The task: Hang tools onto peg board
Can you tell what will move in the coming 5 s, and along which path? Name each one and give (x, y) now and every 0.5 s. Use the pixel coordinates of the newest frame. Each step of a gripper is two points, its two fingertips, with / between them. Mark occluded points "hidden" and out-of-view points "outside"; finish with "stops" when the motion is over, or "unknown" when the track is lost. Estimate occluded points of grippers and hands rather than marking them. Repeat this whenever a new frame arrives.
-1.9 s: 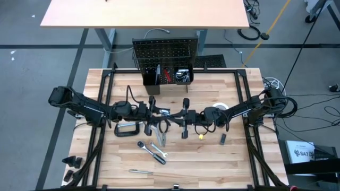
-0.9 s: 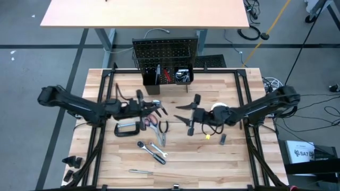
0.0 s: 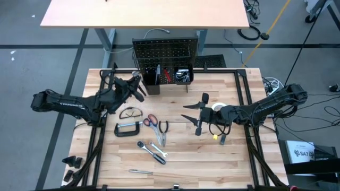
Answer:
adjustable wrench: (140, 82) (133, 73) (138, 72) (142, 72) (146, 74) (150, 75) (153, 77) (156, 77) (158, 77) (160, 76) (162, 76)
robot's left gripper: (140, 76)/(140, 76) (132, 67)/(132, 67) (133, 61)/(133, 61) (140, 64)/(140, 64) (146, 68)/(146, 68) (153, 72)/(153, 72) (157, 73)/(157, 73) (158, 75)/(158, 75) (160, 77)/(160, 77) (157, 75)/(162, 78) (154, 78)/(158, 82)

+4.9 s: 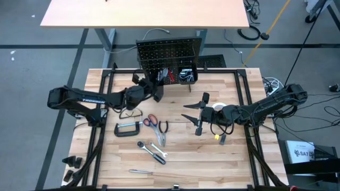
robot's left gripper: (155, 77)/(159, 80) (151, 99)/(153, 104) (143, 127)/(142, 133) (143, 127)/(143, 132) (148, 117)/(148, 123) (151, 132)/(149, 137) (147, 151)/(144, 155) (147, 150)/(144, 154) (148, 149)/(147, 151) (148, 152)/(148, 152) (153, 151)/(153, 151)
robot's right gripper: (182, 114)/(183, 106) (180, 116)/(181, 108) (173, 122)/(173, 115) (172, 125)/(172, 119) (171, 123)/(172, 116) (172, 122)/(172, 116) (172, 122)/(172, 116) (172, 122)/(172, 116) (172, 122)/(172, 116) (172, 122)/(172, 116) (174, 125)/(174, 120)

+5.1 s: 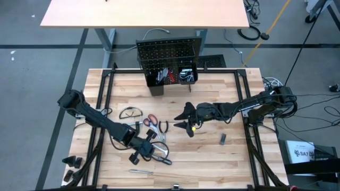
robot's left gripper: (153, 151)/(153, 151) (152, 155)/(152, 155) (153, 154)/(151, 158) (153, 153)/(151, 156) (151, 152)/(151, 152) (155, 142)/(155, 142) (148, 142)/(148, 142) (141, 126)/(141, 126) (135, 104)/(135, 104) (138, 110)/(138, 110) (139, 114)/(139, 114)
robot's right gripper: (174, 125)/(174, 120) (174, 126)/(174, 121) (174, 127)/(174, 121) (174, 127)/(174, 121) (174, 128)/(174, 123) (175, 133)/(174, 128) (164, 140)/(164, 135) (155, 139)/(157, 135) (153, 134)/(157, 131) (150, 141)/(154, 139) (150, 142)/(155, 139)

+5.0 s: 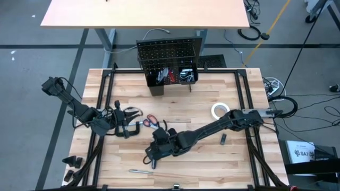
black-handled ratchet: (155, 152) (156, 151) (158, 148) (159, 147) (162, 146) (169, 138) (189, 130) (190, 123) (191, 115) (186, 108) (185, 109)
robot's left gripper: (139, 114)/(139, 114) (139, 114)/(139, 114) (139, 114)/(139, 114) (139, 114)/(139, 114) (139, 114)/(139, 114) (142, 121)/(142, 121) (155, 127)/(155, 130) (164, 124)/(162, 135) (170, 115)/(170, 125) (171, 98)/(171, 108) (172, 101)/(170, 111)
robot's right gripper: (150, 142)/(155, 139) (154, 149)/(159, 145) (155, 149)/(160, 146) (165, 144)/(166, 143) (164, 142)/(165, 141) (168, 137)/(169, 136) (192, 128)/(193, 127) (202, 121)/(203, 119) (193, 118)/(193, 117) (185, 109)/(185, 108) (184, 110)/(184, 108)

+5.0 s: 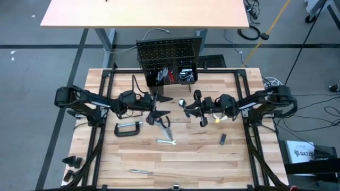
black-handled ratchet: (185, 109) (175, 108) (170, 109) (169, 107) (169, 105) (158, 99) (145, 87) (140, 77) (144, 76) (148, 75) (150, 75)
robot's left gripper: (172, 101)/(170, 111) (174, 101)/(172, 110) (174, 101)/(172, 111) (173, 105)/(173, 108) (173, 106)/(173, 106) (168, 99)/(168, 99) (148, 84)/(148, 84) (138, 68)/(138, 68) (143, 66)/(143, 66) (151, 68)/(151, 68) (152, 72)/(152, 72)
robot's right gripper: (184, 110)/(184, 108) (174, 108)/(174, 107) (169, 110)/(169, 109) (169, 108)/(169, 107) (168, 107)/(168, 104) (170, 107)/(170, 97) (175, 101)/(175, 92) (175, 103)/(175, 94) stops

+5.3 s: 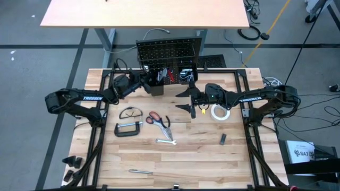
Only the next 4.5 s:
robot's left gripper: (152, 72)/(152, 72) (150, 71)/(152, 72) (148, 70)/(151, 73) (147, 77)/(150, 81) (150, 106)/(149, 112) (151, 126)/(149, 132) (157, 137)/(155, 143) (160, 140)/(158, 145) (164, 139)/(163, 145) (164, 138)/(164, 144)
robot's right gripper: (175, 105)/(175, 96) (175, 105)/(175, 96) (175, 105)/(176, 96) (175, 106)/(176, 97) (177, 117)/(175, 109) (176, 132)/(174, 123) stops

